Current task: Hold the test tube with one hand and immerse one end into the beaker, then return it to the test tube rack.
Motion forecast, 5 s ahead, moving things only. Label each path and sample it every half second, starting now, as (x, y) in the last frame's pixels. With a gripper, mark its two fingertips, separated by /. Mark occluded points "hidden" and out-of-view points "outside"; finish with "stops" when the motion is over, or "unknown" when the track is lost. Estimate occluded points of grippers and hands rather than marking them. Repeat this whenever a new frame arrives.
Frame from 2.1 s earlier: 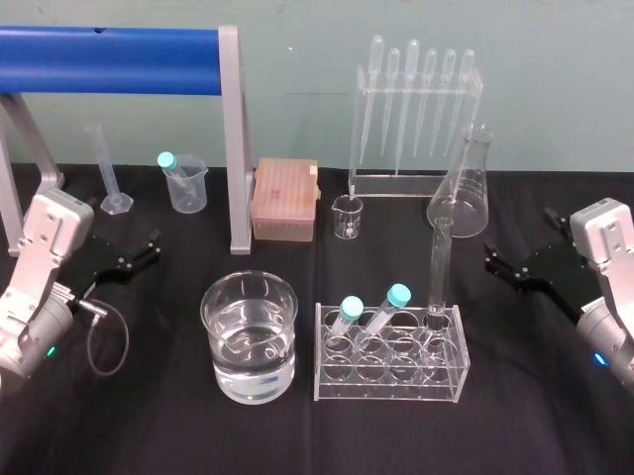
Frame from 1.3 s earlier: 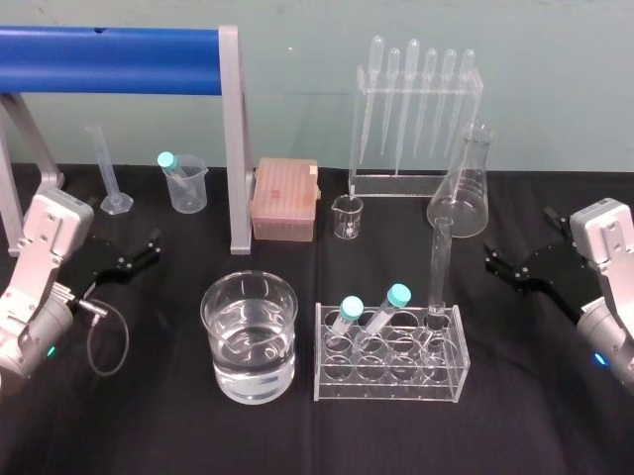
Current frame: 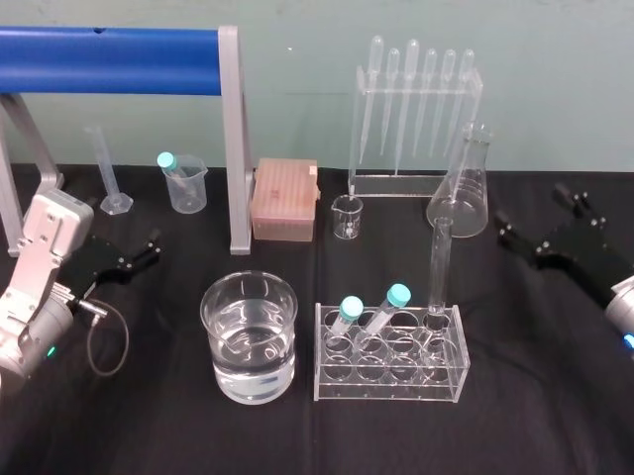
glass test tube: (437, 293) (437, 293) (437, 293) (437, 293) (437, 293) (437, 293) (437, 293) (438, 291) (441, 289) (447, 289) (448, 271)
robot's right gripper: (497, 211)/(552, 188) (488, 182)/(531, 151) (440, 224)/(470, 182) (415, 241)/(444, 202) (410, 255)/(439, 221) (414, 255)/(443, 221) (415, 255)/(444, 220) (417, 250)/(441, 222) (425, 243)/(435, 231) (427, 242)/(434, 233) (427, 228)/(433, 219)

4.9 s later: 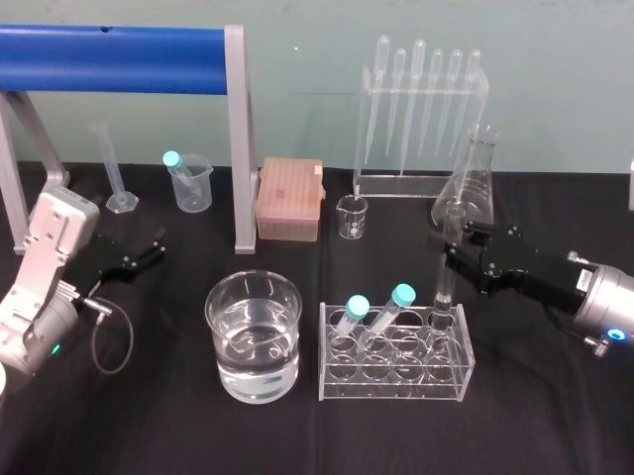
glass test tube: (447, 276) (451, 242) (451, 215) (447, 215) (443, 215) (442, 215) (442, 215) (436, 210) (383, 187) (319, 179) (269, 205)
robot's right gripper: (424, 234)/(431, 225) (437, 191)/(443, 182) (430, 172)/(438, 163) (429, 172)/(437, 163) (429, 172)/(437, 162) (429, 172)/(437, 162) (429, 172)/(437, 163) (428, 172)/(436, 162) (364, 143)/(369, 131) (299, 135)/(302, 120) (236, 172)/(236, 155)

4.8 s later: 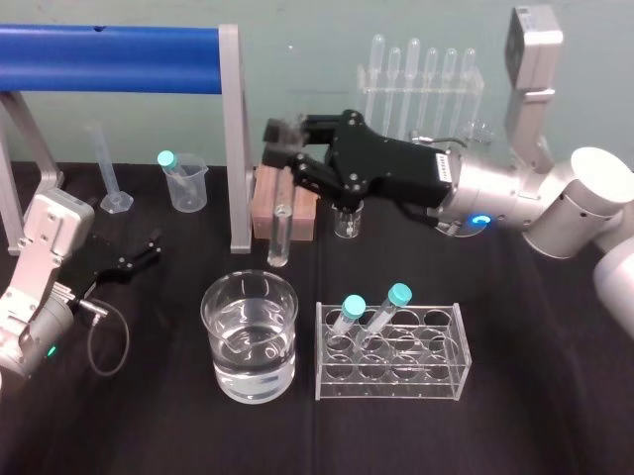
glass test tube: (284, 187) (246, 233) (245, 253) (248, 271) (249, 276) stops
robot's right gripper: (259, 150)/(260, 134) (218, 196)/(217, 180) (214, 218)/(214, 204) (217, 241)/(218, 228) (220, 247)/(221, 234) stops

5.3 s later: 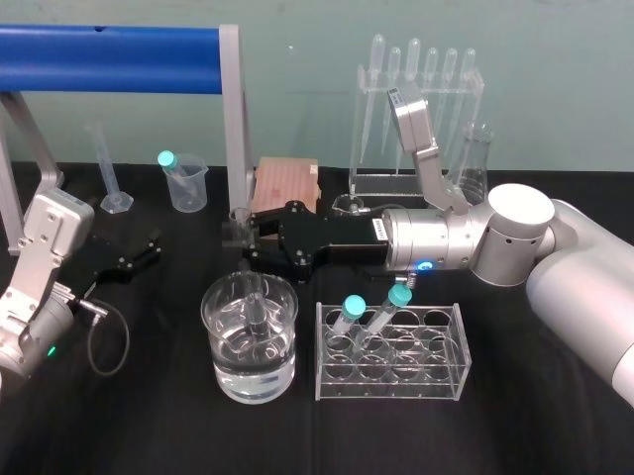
glass test tube: (250, 276) (250, 276) (250, 276) (250, 276) (250, 276) (250, 276) (250, 276) (250, 276) (250, 276) (259, 248) (304, 171)
robot's right gripper: (220, 247)/(220, 234) (220, 247)/(220, 234) (220, 247)/(220, 234) (220, 247)/(220, 234) (220, 247)/(220, 234) (220, 247)/(220, 234) (220, 247)/(220, 234) (220, 247)/(220, 234) (220, 247)/(220, 234) (231, 215)/(231, 200) (282, 127)/(283, 109)

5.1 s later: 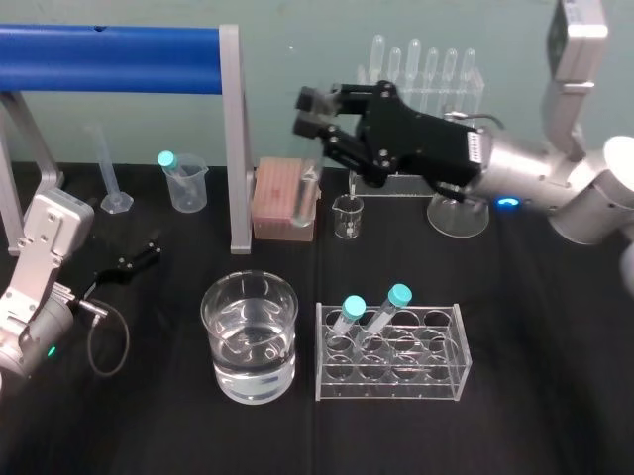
glass test tube: (314, 153) (412, 155) (468, 194) (463, 232) (454, 254) (443, 267) (434, 278) (432, 284) (433, 286) (433, 294) (433, 293)
robot's right gripper: (298, 115)/(301, 98) (394, 113)/(401, 98) (444, 148)/(452, 135) (441, 185)/(449, 174) (429, 208)/(437, 198) (421, 218)/(428, 208) (411, 233)/(418, 223) (409, 240)/(415, 230) (410, 238)/(416, 229) (401, 246)/(420, 219) (396, 234)/(423, 193)

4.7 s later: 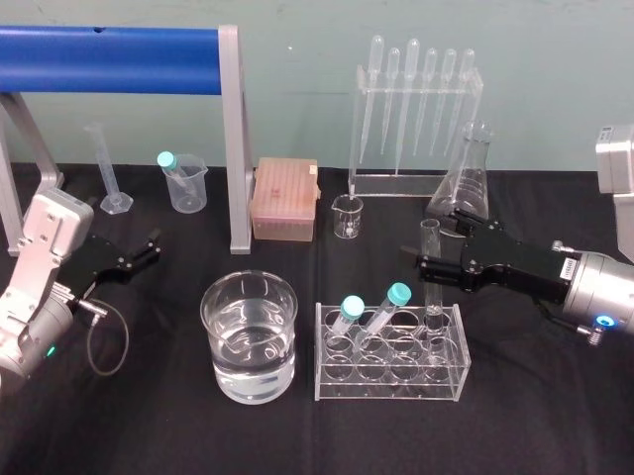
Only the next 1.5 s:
robot's right gripper: (399, 249)/(423, 216) (414, 177)/(450, 133) (492, 189)/(543, 171) (489, 230)/(538, 217)

